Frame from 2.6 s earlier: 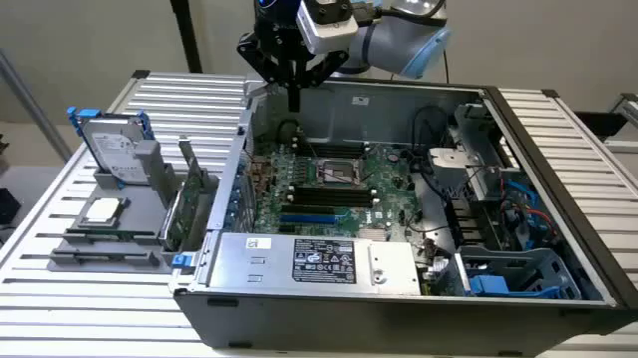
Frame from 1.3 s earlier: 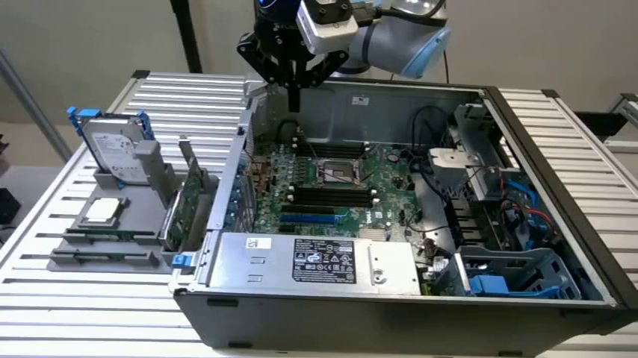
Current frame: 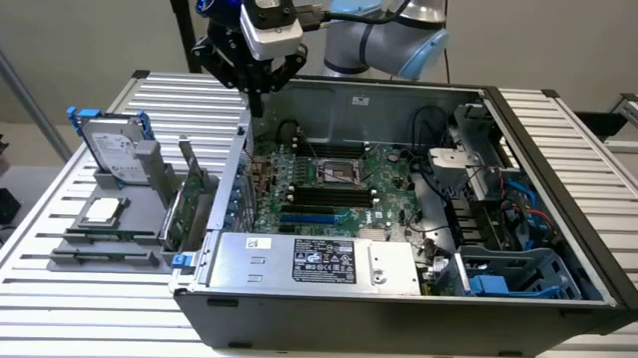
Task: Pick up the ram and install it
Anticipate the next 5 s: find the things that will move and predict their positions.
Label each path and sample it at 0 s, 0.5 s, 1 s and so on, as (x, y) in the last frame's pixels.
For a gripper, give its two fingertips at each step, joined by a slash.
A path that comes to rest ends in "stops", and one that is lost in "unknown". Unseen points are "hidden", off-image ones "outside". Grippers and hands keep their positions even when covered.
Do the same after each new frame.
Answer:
gripper: (264, 111)/(264, 111) (246, 114)/(246, 114) (228, 116)/(228, 116) (211, 117)/(211, 117) (193, 119)/(193, 119) (174, 121)/(174, 121) (156, 123)/(156, 123) (137, 125)/(137, 125) (118, 128)/(118, 128) (100, 131)/(100, 131) (88, 138)/(88, 138)

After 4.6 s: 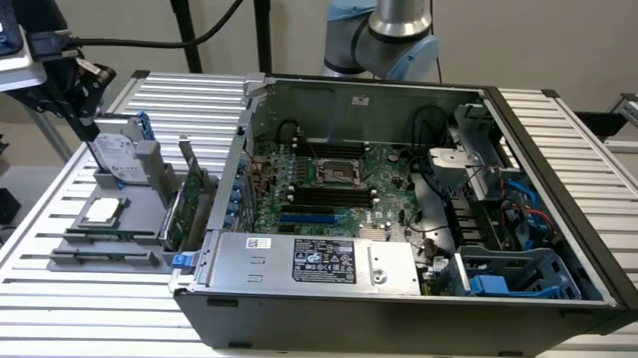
gripper: (97, 132)/(97, 132) (86, 139)/(86, 139) (78, 145)/(78, 145) (71, 150)/(71, 150) (64, 152)/(64, 152) stops

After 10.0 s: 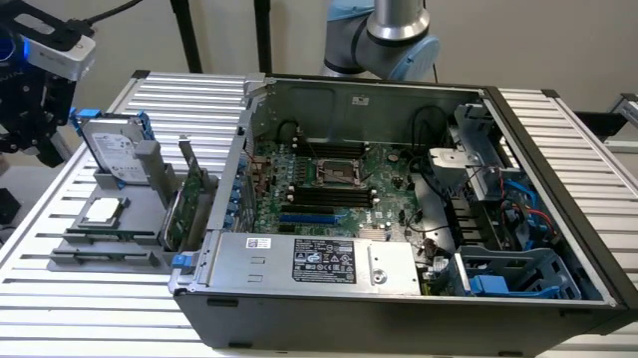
gripper: (55, 159)/(55, 159) (54, 160)/(54, 160) (54, 161)/(54, 161) (55, 162)/(55, 162) (55, 164)/(55, 164) (56, 166)/(56, 166) (69, 140)/(30, 189) (70, 144)/(32, 193) (73, 150)/(36, 199) (75, 156)/(40, 205) (78, 162)/(43, 212)

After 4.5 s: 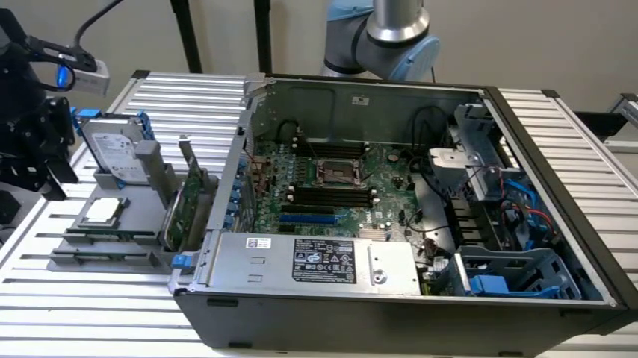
gripper: (75, 156)/(40, 205) (78, 162)/(43, 212) (80, 168)/(46, 218) (82, 174)/(49, 225) (85, 180)/(53, 231) (89, 185)/(58, 236) (93, 189)/(62, 240) (96, 194)/(66, 245) (98, 199)/(69, 249) (100, 203)/(72, 254) (102, 209)/(74, 259)

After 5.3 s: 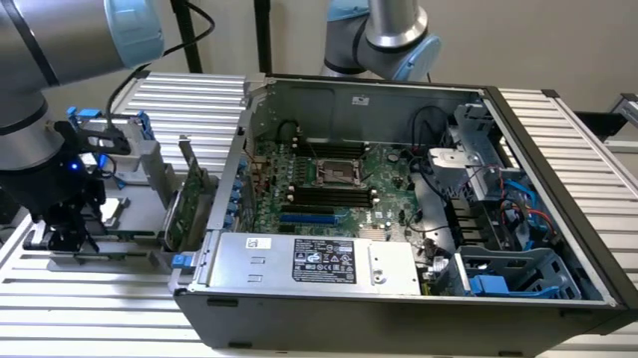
gripper: (103, 212)/(76, 262) (105, 217)/(78, 267) (107, 221)/(81, 272) (110, 224)/(85, 275) (112, 225)/(88, 276) (114, 226)/(90, 277) (114, 226)/(91, 277) (107, 255)/(107, 255) stops

